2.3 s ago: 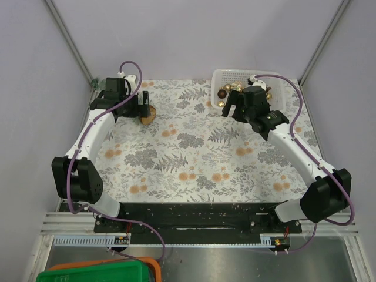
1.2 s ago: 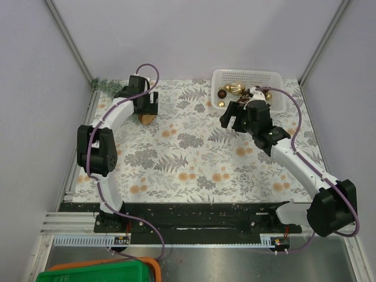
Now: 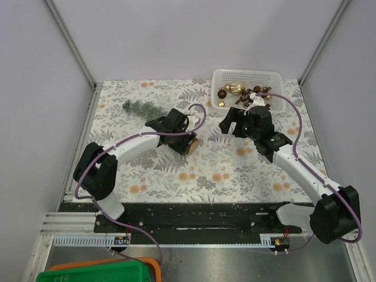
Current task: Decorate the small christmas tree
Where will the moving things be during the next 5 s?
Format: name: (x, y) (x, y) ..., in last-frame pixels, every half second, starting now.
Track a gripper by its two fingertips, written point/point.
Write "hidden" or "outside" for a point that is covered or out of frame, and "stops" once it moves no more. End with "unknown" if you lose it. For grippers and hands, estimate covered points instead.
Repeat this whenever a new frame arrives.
small green Christmas tree with wooden base: (165, 125) (172, 125) (173, 125) (173, 125) (175, 123) (178, 119) (182, 121) (188, 126) (193, 131) (195, 133) (196, 133)
robot's left gripper: (180, 147)/(188, 153) (172, 134)/(187, 146) (130, 117)/(149, 121) (125, 125)/(144, 128) (124, 129)/(143, 131) (124, 130)/(143, 132) (123, 130)/(142, 132) (120, 128)/(140, 129) stops
robot's right gripper: (220, 125)/(237, 127) (206, 113)/(223, 114) (177, 111)/(193, 109) (174, 124)/(189, 121) (179, 120)/(179, 120) (184, 106)/(184, 106) (193, 122)/(193, 122) (200, 137)/(201, 136) (203, 137)/(210, 136) (217, 128)/(232, 128) (253, 100)/(267, 106)

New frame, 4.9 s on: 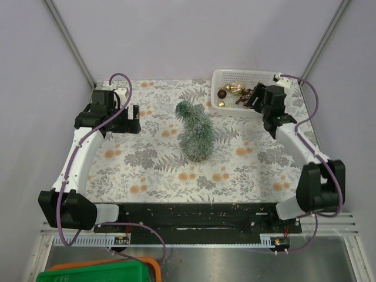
white plastic basket of ornaments: (248, 92) (248, 92) (249, 95) (252, 102) (252, 102) (257, 110) (261, 118) (265, 125) stops
thin wire string lights with clear battery box: hidden hidden (261, 105) (265, 110) (265, 110) (268, 121) (271, 132) (273, 140) stops
robot's left gripper: (119, 128)/(140, 129) (119, 129)/(139, 130) (120, 129)/(140, 131) (121, 129)/(141, 131) (122, 129)/(142, 131) (122, 129)/(142, 131) (122, 129)/(142, 132) (122, 130)/(142, 132) (123, 131)/(143, 135) stops
robot's right gripper: (251, 98)/(266, 104) (262, 104)/(276, 110) (271, 118)/(284, 124) (276, 142)/(287, 149) (275, 93)/(287, 100) (267, 119)/(275, 125) (274, 137)/(280, 144) (279, 107)/(285, 115) (277, 101)/(283, 108) (279, 105)/(286, 114) (266, 121)/(273, 130)

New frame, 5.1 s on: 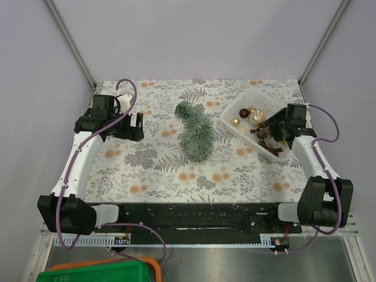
thin wire string lights with clear battery box: (273, 140) (273, 140) (273, 138) (271, 130) (259, 116) (238, 101) (225, 99) (221, 93) (220, 91) (218, 92) (216, 94)
robot's left gripper: (124, 132)/(143, 136) (124, 133)/(143, 136) (124, 133)/(143, 137) (121, 126)/(141, 130) (125, 91)/(146, 98) (148, 80)/(167, 90) (173, 63)/(186, 73) (199, 65)/(208, 79) (206, 66)/(214, 80) (210, 63)/(221, 76) (215, 63)/(215, 63)
robot's right gripper: (264, 123)/(270, 132) (264, 125)/(265, 127) (270, 105)/(270, 105) (281, 43)/(281, 43) outside outside outside outside outside outside outside

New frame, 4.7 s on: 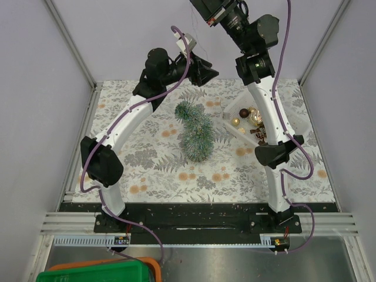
thin wire string lights with clear battery box: (217, 93) (200, 92) (170, 105) (163, 134) (167, 139) (171, 144) (175, 146) stops
robot's left gripper: (212, 65)/(218, 72) (206, 56)/(206, 56) (174, 53)/(174, 53) (165, 119)/(165, 119) (150, 114)/(165, 124) (145, 119)/(161, 129) (144, 123)/(160, 133) (142, 126)/(158, 137) (142, 125)/(158, 136) (147, 128)/(159, 138) (175, 157)/(180, 177)
robot's right gripper: outside outside outside (192, 62)/(192, 62) (205, 58)/(205, 58) (234, 73)/(234, 73) (255, 91)/(255, 91) (255, 130)/(255, 130) (244, 162)/(244, 162) (223, 157)/(223, 157) (222, 148)/(222, 148)

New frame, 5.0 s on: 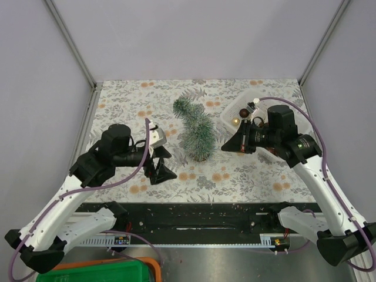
robot's left gripper: (173, 157)/(178, 175) (206, 161)/(210, 184) (221, 149)/(226, 169) (218, 139)/(227, 157) (225, 148)/(227, 154) (226, 159)/(226, 159) (214, 181)/(214, 181) (183, 191)/(183, 191) (158, 167)/(158, 167) (140, 156)/(140, 157) (158, 156)/(162, 170)
robot's right gripper: (222, 148)/(222, 148) (220, 148)/(220, 148) (218, 146)/(218, 146) (218, 147)/(218, 147) (217, 145)/(217, 145) (218, 142)/(218, 142) (219, 141)/(219, 141) (218, 143)/(218, 143) (217, 144)/(217, 144) (216, 148)/(216, 148) (214, 147)/(214, 147)

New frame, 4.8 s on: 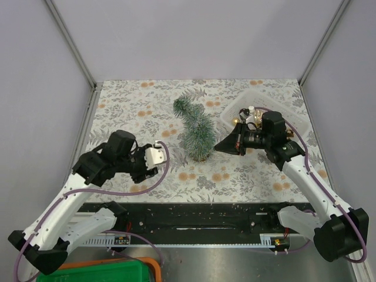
robot's left gripper: (151, 162)/(154, 175) (166, 147)/(170, 168) (176, 156)/(176, 168) (169, 165)/(169, 165) (159, 167)/(159, 167) (149, 149)/(149, 149) (130, 154)/(130, 154) (128, 152)/(128, 152) (126, 150)/(126, 150) (130, 142)/(130, 142) (135, 132)/(135, 132)
robot's right gripper: (214, 148)/(214, 148) (214, 147)/(214, 147) (214, 146)/(214, 146) (214, 146)/(214, 146) (214, 151)/(214, 151) (213, 152)/(213, 152) (214, 151)/(214, 151) (214, 148)/(218, 150) (215, 158)/(222, 160) (204, 104)/(218, 101) (177, 102)/(192, 90)

